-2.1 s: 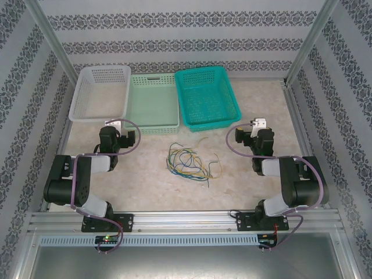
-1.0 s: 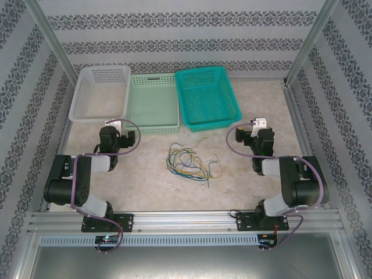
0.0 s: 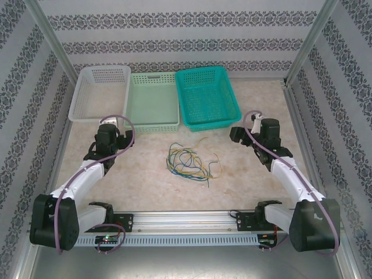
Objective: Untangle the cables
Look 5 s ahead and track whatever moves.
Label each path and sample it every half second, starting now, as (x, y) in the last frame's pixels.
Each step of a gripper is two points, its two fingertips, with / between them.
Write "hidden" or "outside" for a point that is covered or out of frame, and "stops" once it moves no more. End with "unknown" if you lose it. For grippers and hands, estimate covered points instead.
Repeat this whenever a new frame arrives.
yellow cable: (198, 167) (198, 167) (198, 167) (205, 160) (209, 152) (212, 145) (210, 138) (208, 131) (209, 128) (209, 128) (208, 121)
yellow cable: (186, 159) (186, 159) (186, 159) (187, 158) (188, 156) (190, 155) (192, 155) (194, 154) (195, 154) (195, 155) (203, 158)
yellow cable: (188, 164) (188, 164) (188, 164) (188, 162) (189, 160) (191, 160) (193, 159) (193, 159) (194, 159) (194, 160) (202, 163)
blue cables: (189, 167) (189, 167) (189, 167) (190, 164) (191, 163) (193, 161) (196, 159) (198, 157) (200, 157) (200, 158) (208, 160)
green cable: (182, 164) (182, 164) (182, 164) (184, 162) (186, 161) (188, 160) (192, 158) (195, 156) (197, 156) (198, 157) (204, 159)
robot's left gripper: (107, 135)/(128, 133) (127, 137)/(147, 138) (149, 133)/(168, 139) (169, 130)/(185, 141) (200, 134)/(210, 148) (217, 149)/(219, 154) (220, 148)/(220, 148) (222, 136)/(222, 136) stops
robot's right gripper: (233, 130)/(248, 133) (218, 162)/(230, 166) (221, 172)/(225, 174) (227, 152)/(227, 152) (229, 136)/(230, 136) (234, 122)/(234, 122) (233, 115)/(238, 119) (232, 136)/(239, 140) (217, 144)/(225, 151) (212, 145)/(218, 151) (217, 145)/(217, 145)

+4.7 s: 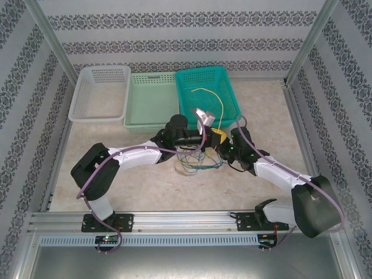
yellow cable: (209, 127) (207, 117) (199, 97) (192, 76) (199, 76) (205, 94) (199, 99) (200, 97) (200, 96) (200, 90) (202, 87)
yellow cable: (194, 156) (209, 160) (212, 160) (216, 160) stops
yellow cable: (194, 161) (207, 164) (209, 165) (212, 166) stops
blue cables: (199, 159) (213, 161) (215, 162) stops
green cable: (198, 157) (209, 160) (210, 161) stops
robot's left gripper: (226, 136)/(226, 136) (220, 131)/(220, 131) (209, 118)/(209, 118) (210, 93)/(210, 93) (214, 78)/(214, 78) (209, 88)/(215, 89) (198, 87)/(214, 86) (207, 97)/(212, 97) (213, 93)/(213, 93) (214, 77)/(214, 78) (216, 79)/(216, 80)
robot's right gripper: (213, 145)/(215, 148) (224, 144)/(224, 144) (230, 152)/(230, 152) stops

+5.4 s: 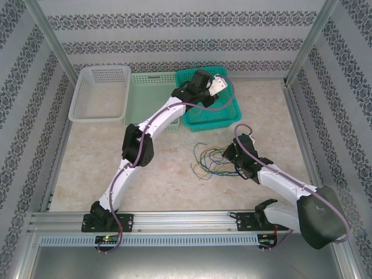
yellow cable: (206, 100) (208, 108) (208, 111) stops
yellow cable: (216, 160) (216, 160) (216, 159) (219, 157) (219, 153) (220, 150) (220, 145) (230, 132) (235, 128) (237, 126) (236, 126)
yellow cable: (212, 166) (212, 166) (212, 165) (215, 162) (217, 158) (218, 154) (219, 152) (227, 151) stops
blue cables: (217, 164) (217, 164) (218, 163) (220, 161) (220, 157) (221, 154) (221, 152) (227, 151) (228, 149) stops
green cable: (212, 162) (212, 162) (213, 161) (215, 159) (217, 155) (218, 152) (219, 151) (226, 151) stops
robot's left gripper: (213, 91)/(215, 95) (208, 89)/(219, 105) (198, 92)/(210, 108) (199, 116)/(210, 128) (215, 139)/(221, 146) (216, 142)/(223, 147) (216, 141)/(218, 143) (215, 142)/(216, 143) (214, 144)/(214, 144) (206, 144)/(212, 148) (207, 131)/(217, 138)
robot's right gripper: (229, 150)/(229, 150) (228, 149)/(228, 149) (228, 150)/(228, 150) (230, 143)/(230, 143) (229, 140)/(229, 140) (230, 135)/(230, 135) (224, 133)/(224, 133) (236, 125)/(236, 125) (247, 120)/(247, 120) stops

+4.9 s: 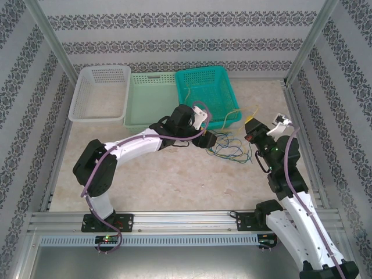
yellow cable: (237, 126) (234, 126) (232, 125) (231, 124) (230, 122) (222, 131) (217, 142) (218, 125) (222, 94) (217, 87) (209, 93)
robot's left gripper: (206, 132)/(216, 139) (210, 128)/(221, 134) (214, 126)/(223, 131) (217, 128)/(217, 128) (214, 132)/(214, 132) (194, 134)/(195, 135) (182, 103)/(183, 103) (176, 90)/(187, 106) (160, 79)/(180, 93) (157, 95)/(177, 107) (156, 100)/(176, 112)
robot's right gripper: (248, 117)/(248, 117) (245, 118)/(245, 118) (244, 118)/(244, 118) (248, 118)/(248, 119) (245, 115)/(245, 115) (226, 124)/(226, 124) (216, 152)/(217, 152) (223, 136)/(223, 136) (232, 90)/(232, 90) (218, 83)/(218, 83) (212, 95)/(215, 96)

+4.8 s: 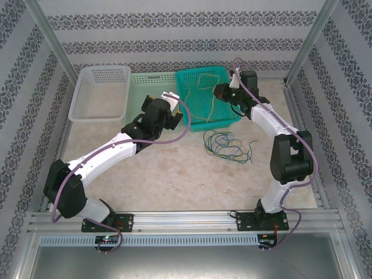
yellow cable: (227, 149) (227, 149) (227, 149) (227, 149) (227, 149) (227, 149) (227, 149) (223, 151) (216, 147) (212, 146) (209, 147)
blue cables: (228, 148) (228, 148) (228, 148) (228, 148) (228, 148) (228, 148) (228, 148) (224, 147) (217, 144) (213, 141) (205, 136)
green cable: (227, 149) (227, 149) (227, 149) (227, 149) (227, 149) (227, 149) (227, 149) (225, 152) (220, 149) (216, 146) (212, 142)
robot's left gripper: (155, 100)/(175, 111) (157, 102)/(177, 113) (162, 113)/(182, 124) (168, 123)/(186, 134) (178, 134)/(193, 144) (208, 140)/(217, 148) (214, 146)/(222, 153) (214, 150)/(214, 150) (210, 146)/(210, 146) (203, 143)/(203, 143) (187, 137)/(187, 137)
robot's right gripper: (214, 90)/(214, 90) (208, 99)/(219, 103) (222, 101)/(235, 104) (221, 149)/(233, 150) (221, 145)/(231, 147) (230, 144)/(241, 148) (232, 142)/(244, 149) (233, 149)/(243, 156) (230, 147)/(240, 153) (229, 152)/(235, 156) (235, 152)/(235, 152)

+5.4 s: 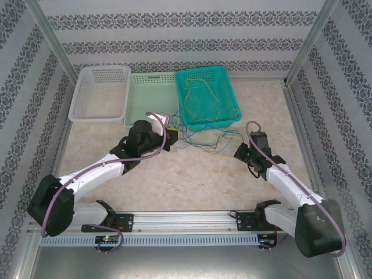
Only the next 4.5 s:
yellow cable: (205, 148) (208, 147) (209, 149) (210, 151) (211, 152) (216, 149) (223, 145) (230, 142) (241, 136) (248, 118)
blue cables: (196, 131) (196, 132) (196, 136) (198, 142) (201, 148) (202, 152) (198, 156) (195, 159) (190, 161) (187, 160)
green cable: (208, 138) (206, 141) (206, 144) (206, 148) (207, 151) (210, 153) stops
robot's left gripper: (179, 131)/(179, 132) (184, 134)/(184, 134) (191, 140)/(191, 140) (191, 142)/(192, 143) (188, 153)/(191, 154) (185, 147)/(192, 151) (205, 140)/(211, 145) (207, 147)/(207, 147) (193, 147)/(193, 147) (189, 146)/(189, 146)
robot's right gripper: (240, 151)/(240, 151) (227, 144)/(227, 144) (220, 145)/(220, 145) (226, 143)/(227, 143) (228, 137)/(229, 138) (223, 139)/(224, 139) (219, 138)/(219, 139) (227, 136)/(227, 136) (253, 125)/(253, 125) (262, 109)/(263, 109)

